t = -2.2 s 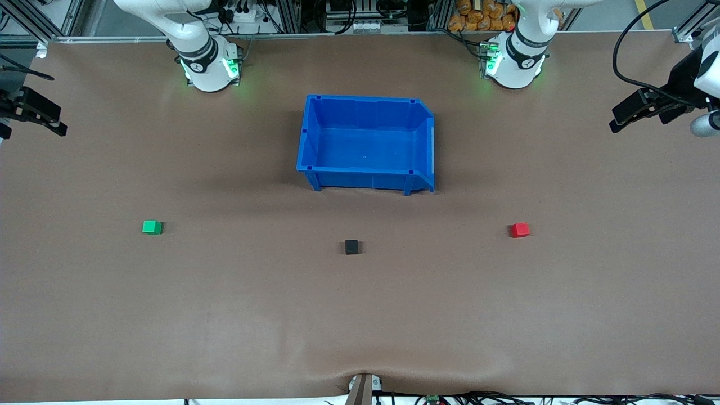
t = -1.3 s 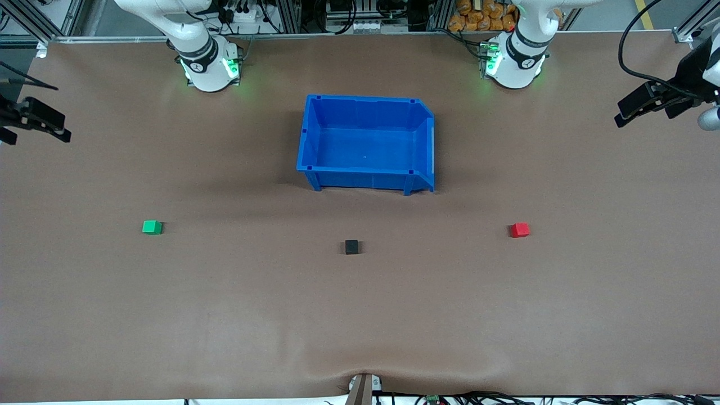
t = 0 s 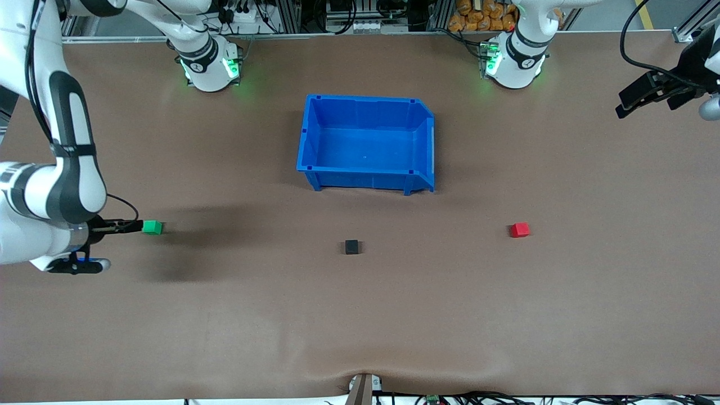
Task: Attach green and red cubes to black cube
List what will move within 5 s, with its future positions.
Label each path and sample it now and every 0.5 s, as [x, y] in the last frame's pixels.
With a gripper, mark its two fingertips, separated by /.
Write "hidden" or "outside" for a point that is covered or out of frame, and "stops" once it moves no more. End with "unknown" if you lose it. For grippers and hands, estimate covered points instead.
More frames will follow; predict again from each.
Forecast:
green cube: [152, 227] [152, 227] [156, 228] [168, 231] [218, 243] [273, 254] [318, 255] [333, 250] [338, 246] stops
robot's left gripper: [622, 116]/[671, 107] [617, 118]/[666, 110] [614, 124]/[662, 117] [607, 150]/[653, 143] [595, 176]/[638, 169] [583, 188]/[624, 181] [559, 210]/[594, 203] [525, 219]/[555, 210] [513, 232]/[540, 223] [511, 233]/[538, 224] [507, 237]/[534, 227]
robot's right gripper: [107, 223]/[140, 223] [132, 232]/[160, 233] [151, 228]/[166, 228] [158, 230]/[169, 233] [214, 234]/[222, 243] [275, 249]/[278, 262] [321, 252]/[321, 264] [331, 246]/[332, 259] [340, 240]/[341, 254] [328, 243]/[328, 273] [274, 261]/[283, 291]

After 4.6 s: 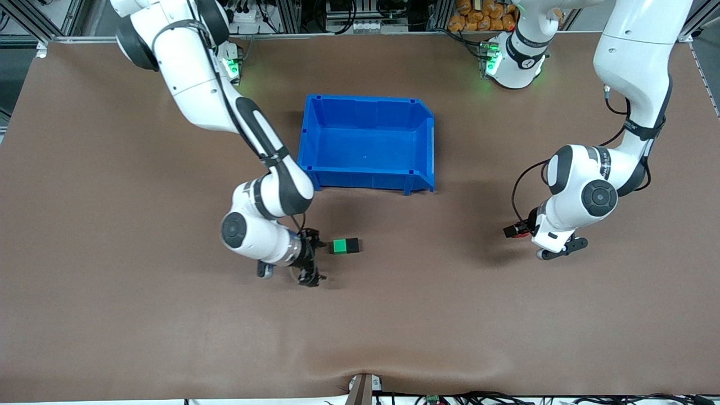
red cube: [520, 230] hidden hidden [515, 231] [514, 231] [511, 229] [508, 227] [504, 225] [467, 230] [430, 234] [393, 239]
robot's left gripper: [510, 234]/[537, 224] [507, 237]/[533, 228] [509, 237]/[533, 230] [513, 237]/[526, 233] [512, 237]/[523, 233] [513, 236]/[524, 231] [517, 236]/[529, 230] [503, 234]/[515, 229] [482, 219]/[495, 213] [443, 227]/[453, 216] [394, 246]/[398, 233]
robot's right gripper: [325, 246]/[325, 276] [267, 260]/[278, 290] [162, 265]/[184, 288] [73, 239]/[106, 247] [39, 177]/[77, 183] [52, 152]/[91, 153] [5, 144]/[52, 144] [22, 148]/[69, 146] [21, 148]/[68, 146] stops

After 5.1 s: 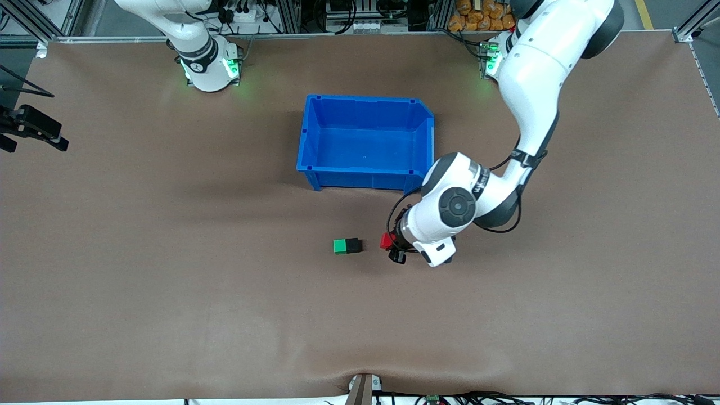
red cube: [388, 241] [377, 251] [367, 245] [361, 242] stops
robot's left gripper: [390, 247]/[392, 234] [381, 257]/[380, 244] [373, 250]/[372, 237] [364, 247]/[362, 235] [362, 255]/[361, 232] [392, 266]/[402, 233] [551, 254]/[574, 222] [621, 199]/[661, 178] [647, 155]/[695, 141] [656, 142]/[703, 127] [650, 134]/[696, 121]

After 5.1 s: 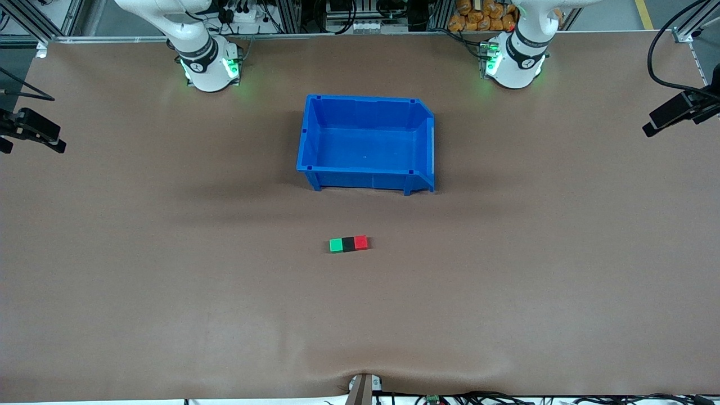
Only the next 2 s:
robot's left gripper: [650, 134]/[696, 121] [636, 132]/[682, 120] [610, 127]/[658, 119] [614, 125]/[662, 118] [619, 123]/[668, 115]
robot's right gripper: [13, 149]/[62, 149] [14, 150]/[63, 150] [18, 151]/[67, 149] [19, 151]/[68, 149] [26, 157]/[74, 155]

